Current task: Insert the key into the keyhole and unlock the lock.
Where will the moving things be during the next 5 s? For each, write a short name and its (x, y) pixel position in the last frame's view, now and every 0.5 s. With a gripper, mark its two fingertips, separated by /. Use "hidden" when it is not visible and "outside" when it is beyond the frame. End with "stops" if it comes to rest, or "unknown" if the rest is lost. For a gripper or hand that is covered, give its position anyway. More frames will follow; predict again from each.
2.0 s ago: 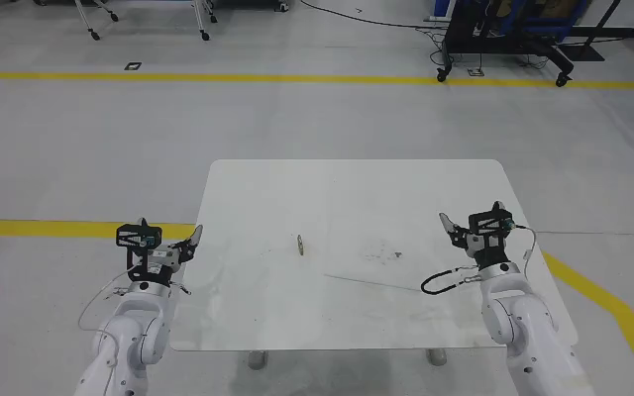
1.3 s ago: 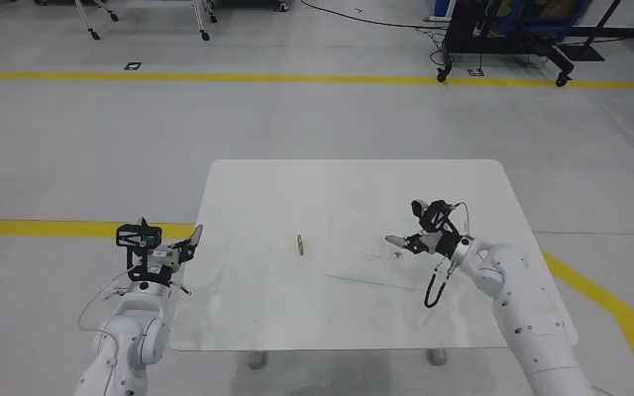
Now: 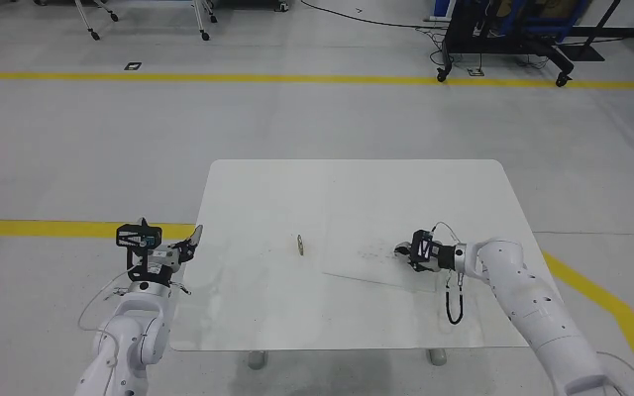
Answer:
small silver key: (398, 254) (399, 252) (401, 250) (394, 245) (383, 239) (376, 232) (376, 225) (358, 222) (348, 216) (340, 219) (331, 224)
robot's left gripper: (143, 220)/(207, 228) (143, 220)/(207, 228) (143, 220)/(207, 228) (143, 220)/(207, 228) (143, 220)/(207, 228) (154, 218)/(215, 227) (279, 218)/(283, 250) (300, 228)/(291, 258) (333, 231)/(327, 262) (322, 223)/(320, 242) (324, 224)/(325, 236)
robot's right gripper: (394, 253)/(394, 253) (399, 249)/(399, 249) (399, 248)/(399, 248) (399, 248)/(399, 248) (374, 239)/(374, 239) (373, 236)/(373, 236) (380, 218)/(380, 218) (368, 218)/(368, 218) (348, 209)/(348, 209) (341, 218)/(341, 218) (332, 221)/(332, 221)

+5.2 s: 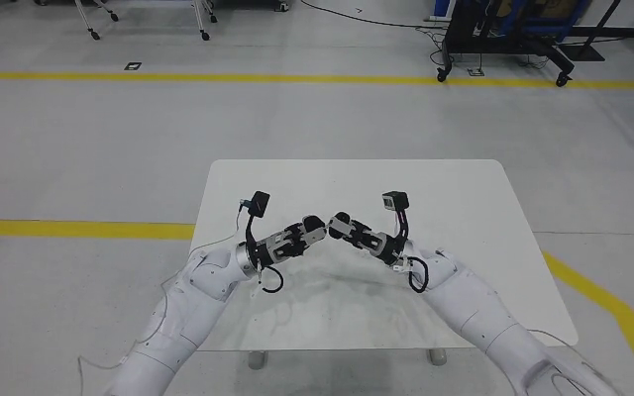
small silver key: (329, 225) (329, 226) (328, 224) (325, 222) (327, 234) (335, 252) (336, 254) (338, 251) (363, 234) (378, 224) (378, 224)
robot's left gripper: (324, 224)/(325, 232) (323, 224)/(323, 227) (328, 228)/(328, 229) (315, 219)/(315, 219) (321, 235)/(321, 236) (332, 254)/(332, 255) (332, 255)/(333, 255) (332, 252)/(333, 256) (292, 221)/(320, 257) (289, 227)/(323, 257) (302, 238)/(312, 246)
robot's right gripper: (330, 221)/(330, 221) (330, 223)/(330, 223) (328, 223)/(328, 223) (335, 224)/(328, 220) (344, 260)/(345, 233) (341, 266)/(344, 246) (337, 262)/(340, 248) (339, 256)/(339, 255) (370, 235)/(370, 235) (382, 228)/(382, 227) (382, 228)/(382, 227)

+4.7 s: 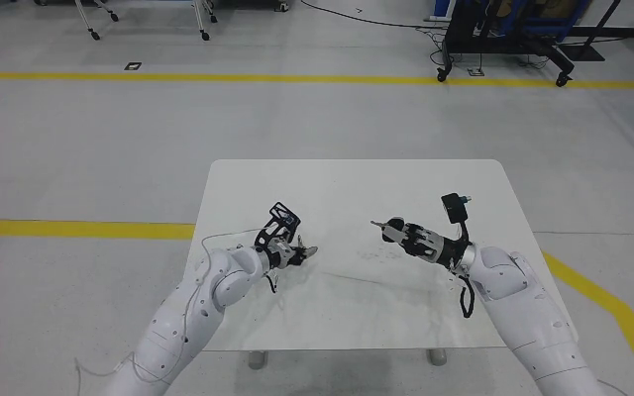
small silver key: (378, 224) (378, 224) (378, 224) (378, 224) (374, 222) (367, 217) (362, 205) (359, 198) (360, 215) (374, 228) (375, 235)
brass padlock: (300, 245) (302, 245) (304, 243) (304, 233) (313, 231) (324, 233) (322, 227) (321, 226) (324, 221) (341, 228) (346, 230)
robot's left gripper: (296, 232)/(320, 253) (302, 238)/(311, 246) (305, 239)/(306, 240) (302, 232)/(303, 232) (309, 232)/(310, 233) (323, 231)/(323, 231) (324, 225)/(324, 225) (318, 221)/(317, 221) (317, 216)/(317, 216) (333, 219)/(333, 219) (339, 225)/(339, 224)
robot's right gripper: (382, 228)/(382, 227) (382, 228)/(382, 227) (382, 228)/(382, 227) (382, 228)/(382, 227) (382, 228)/(382, 227) (370, 224)/(370, 223) (373, 208)/(373, 208) (360, 202)/(360, 201) (370, 215)/(370, 214) (382, 232)/(382, 232) (375, 238)/(375, 238)

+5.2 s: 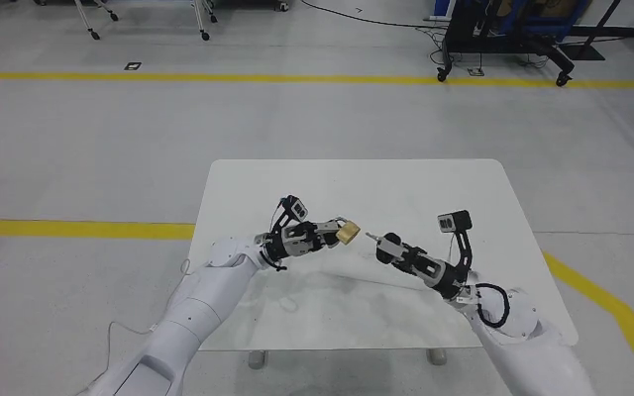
small silver key: (373, 238) (376, 241) (373, 236) (371, 237) (373, 242) (378, 248) (374, 248) (372, 247) (374, 244) (380, 225) (371, 205)
brass padlock: (346, 231) (352, 227) (353, 228) (355, 229) (356, 231) (355, 235) (356, 235) (357, 235) (358, 236) (359, 238) (361, 243)
robot's left gripper: (340, 226)/(340, 225) (346, 223)/(345, 222) (348, 223)/(347, 222) (349, 225)/(349, 224) (350, 225)/(350, 224) (349, 229)/(349, 228) (351, 231)/(351, 230) (351, 230)/(351, 230) (352, 232)/(352, 232) (354, 236)/(354, 235) (355, 240)/(355, 240)
robot's right gripper: (377, 242)/(377, 242) (380, 244)/(380, 244) (375, 239)/(375, 239) (373, 240)/(373, 241) (371, 248)/(371, 249) (377, 253)/(377, 254) (374, 249)/(374, 250) (374, 251)/(374, 251) (373, 252)/(373, 252) (383, 227)/(383, 227) (368, 204)/(368, 205)

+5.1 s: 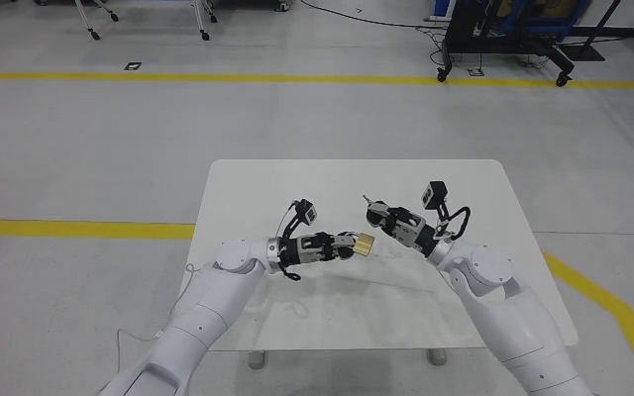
small silver key: (369, 201) (365, 210) (367, 206) (374, 210) (374, 235) (369, 244) (366, 243) (364, 242) (363, 242) (365, 242) (370, 242)
brass padlock: (362, 244) (359, 243) (356, 242) (349, 235) (349, 229) (350, 228) (351, 229) stops
robot's left gripper: (356, 240)/(355, 240) (354, 236)/(354, 236) (353, 235)/(353, 234) (340, 221)/(339, 220) (342, 219)/(342, 218) (345, 219)/(344, 218) (345, 220)/(345, 219) (345, 220)/(345, 219) (345, 220)/(345, 220) (348, 223)/(348, 223) (352, 228)/(351, 228)
robot's right gripper: (368, 205)/(368, 206) (364, 217)/(364, 217) (360, 218)/(360, 218) (379, 222)/(378, 223) (377, 237)/(377, 238) (370, 248)/(370, 248) (365, 246)/(365, 247) (364, 247)/(364, 247) (362, 245)/(362, 246) (363, 246)/(363, 247) (368, 248)/(368, 249)

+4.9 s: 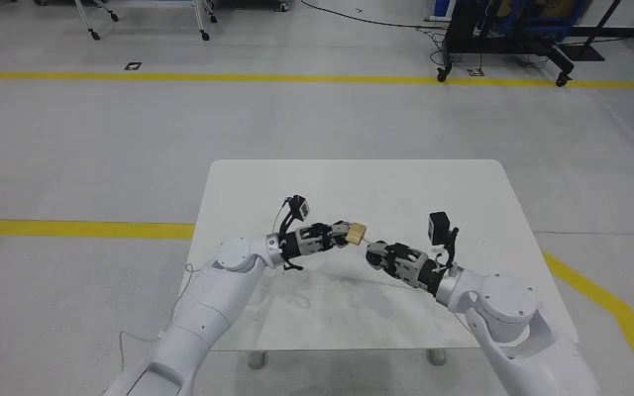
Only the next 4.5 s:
small silver key: (369, 243) (374, 242) (379, 234) (375, 228) (370, 221) (372, 220) (375, 228) (354, 248) (347, 246) (348, 243)
brass padlock: (354, 233) (353, 235) (353, 237) (354, 240) (355, 244) (353, 244) (340, 236) (339, 231) stops
robot's left gripper: (351, 227)/(351, 227) (351, 229)/(351, 229) (351, 231)/(351, 231) (353, 238)/(353, 238) (354, 240)/(354, 239) (354, 238)/(354, 238) (345, 225)/(345, 224) stops
robot's right gripper: (367, 247)/(367, 247) (375, 245)/(375, 246) (377, 240)/(377, 240) (376, 225)/(376, 226) (364, 228)/(364, 228) (366, 227)/(366, 227) (377, 236)/(377, 237) (352, 253)/(352, 253) (343, 249)/(343, 250) (346, 245)/(346, 245)

